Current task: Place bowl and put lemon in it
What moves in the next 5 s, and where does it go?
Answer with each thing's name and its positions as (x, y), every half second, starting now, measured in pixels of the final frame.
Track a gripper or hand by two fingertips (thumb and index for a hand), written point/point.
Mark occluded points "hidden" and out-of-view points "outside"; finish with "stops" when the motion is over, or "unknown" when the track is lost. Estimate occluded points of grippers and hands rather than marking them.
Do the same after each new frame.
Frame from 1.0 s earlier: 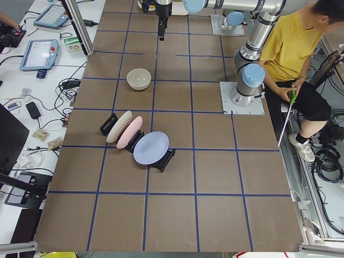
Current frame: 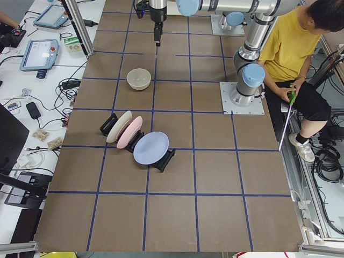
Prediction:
cream bowl: (139, 79) (139, 79) (139, 79) (139, 79) (139, 77) (140, 64) (142, 54) (147, 52) (153, 49) stops
right robot gripper: (157, 46)/(157, 42) (144, 69)/(144, 64) (136, 84)/(136, 79) (136, 87)/(136, 83) (137, 87)/(137, 84) (138, 74)/(138, 71) (140, 64)/(140, 61) (146, 61)/(146, 58) (152, 58)/(152, 55) (155, 54)/(155, 51) (156, 50)/(156, 46)
human hand on the left: (295, 89)/(290, 100) (293, 91)/(290, 101) (292, 92)/(289, 102) (290, 94)/(287, 103) (289, 95)/(286, 103) stops

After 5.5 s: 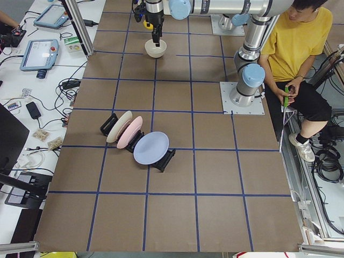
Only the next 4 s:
yellow lemon: (149, 24) (152, 37) (155, 45) (156, 47) stops
right robot gripper: (157, 46)/(156, 42) (160, 40)/(160, 37) (161, 39)/(161, 35) stops
left robot gripper: (148, 26)/(148, 21) (150, 40)/(151, 35) (153, 47)/(153, 42) (153, 48)/(153, 43) (153, 50)/(153, 44) (153, 38)/(153, 33) (154, 27)/(154, 23) (158, 24)/(158, 21) (161, 23)/(161, 19)
human hand on the right: (286, 86)/(290, 96) (287, 86)/(290, 97) (289, 85)/(291, 95) (304, 67)/(307, 72) (319, 49)/(324, 49) (325, 43)/(330, 42) (317, 55)/(320, 58) (302, 77)/(303, 86) (292, 91)/(291, 104)

